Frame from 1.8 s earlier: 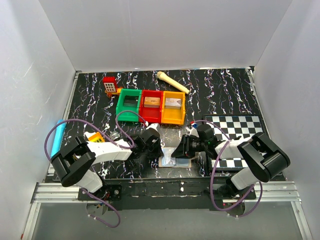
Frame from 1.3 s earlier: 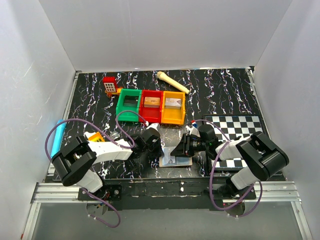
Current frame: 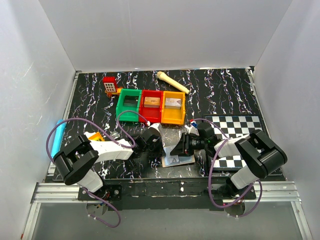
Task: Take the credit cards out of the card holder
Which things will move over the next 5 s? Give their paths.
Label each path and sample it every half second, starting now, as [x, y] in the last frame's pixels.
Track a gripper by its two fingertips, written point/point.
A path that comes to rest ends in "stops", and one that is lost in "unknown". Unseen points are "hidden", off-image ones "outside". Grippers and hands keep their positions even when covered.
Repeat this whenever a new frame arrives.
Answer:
white credit card: [173, 155] [174, 155] [175, 155] [177, 154] [179, 154] [180, 153] [182, 151] [185, 146] [184, 143] [179, 148] [179, 150]
robot's left gripper: [164, 154]/[165, 154] [164, 154]/[165, 154] [165, 154]/[166, 154] [165, 154]/[166, 154] [165, 154]/[166, 154] [165, 154]/[166, 154] [165, 154]/[166, 154] [161, 153]/[169, 153] [163, 133]/[172, 135] [166, 136]/[170, 142] [170, 144]/[172, 148]
robot's right gripper: [170, 153]/[172, 154] [172, 153]/[174, 154] [174, 153]/[176, 153] [176, 152]/[178, 153] [177, 152]/[179, 152] [178, 152]/[179, 152] [180, 151]/[180, 151] [186, 141]/[186, 141] [183, 142]/[183, 142] [178, 148]/[178, 148] [177, 149]/[177, 149]

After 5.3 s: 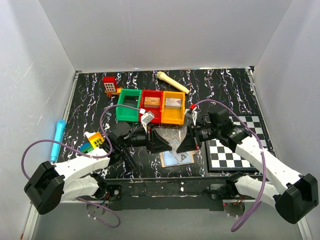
white credit card: [178, 151] [177, 151] [176, 152] [176, 153] [166, 128] [158, 110] [160, 108] [164, 112] [162, 107] [164, 99] [167, 98]
robot's left gripper: [171, 146]/[172, 148] [172, 148]/[172, 149] [173, 145]/[174, 147] [174, 148]/[174, 148] [162, 122]/[162, 123] [150, 106]/[150, 106] [153, 106]/[153, 106] [158, 108]/[158, 108] [155, 104]/[155, 104] [155, 96]/[155, 96] [160, 97]/[159, 96]
robot's right gripper: [176, 151]/[176, 151] [176, 151]/[176, 151] [175, 153]/[175, 153] [175, 155]/[175, 154] [178, 134]/[182, 130] [174, 120]/[178, 120] [167, 120]/[169, 120] [166, 119]/[167, 120] [168, 117]/[169, 117] [169, 113]/[170, 112] [170, 112]/[171, 110]

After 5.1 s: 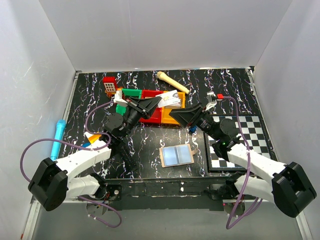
white credit card: [167, 98] [169, 101] [170, 104] [170, 104] [171, 105] [171, 106] [174, 105] [180, 99] [179, 99] [175, 101] [174, 101]
robot's left gripper: [160, 97]/[160, 96] [161, 100]/[161, 99] [162, 102]/[162, 102] [163, 103]/[163, 102] [163, 103]/[163, 103] [164, 105]/[164, 104] [163, 106]/[162, 101] [138, 109]/[136, 104] [130, 125]/[129, 121] [132, 130]/[133, 125] [133, 131]/[134, 126]
robot's right gripper: [170, 112]/[172, 110] [171, 111]/[173, 109] [171, 110]/[172, 108] [171, 109]/[172, 108] [171, 109]/[172, 108] [171, 109]/[171, 109] [172, 109]/[172, 109] [182, 102]/[182, 102] [178, 101]/[178, 101] [175, 101]/[175, 101] [175, 101]/[175, 101]

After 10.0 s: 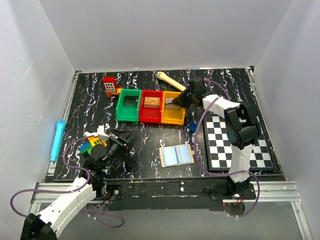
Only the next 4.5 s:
robot's right gripper: [174, 101]/[176, 103] [173, 101]/[176, 104] [173, 101]/[176, 105] [176, 106]/[177, 106] [176, 109]/[176, 109] [175, 110]/[175, 110] [175, 111]/[175, 111] [175, 108]/[175, 108] stops

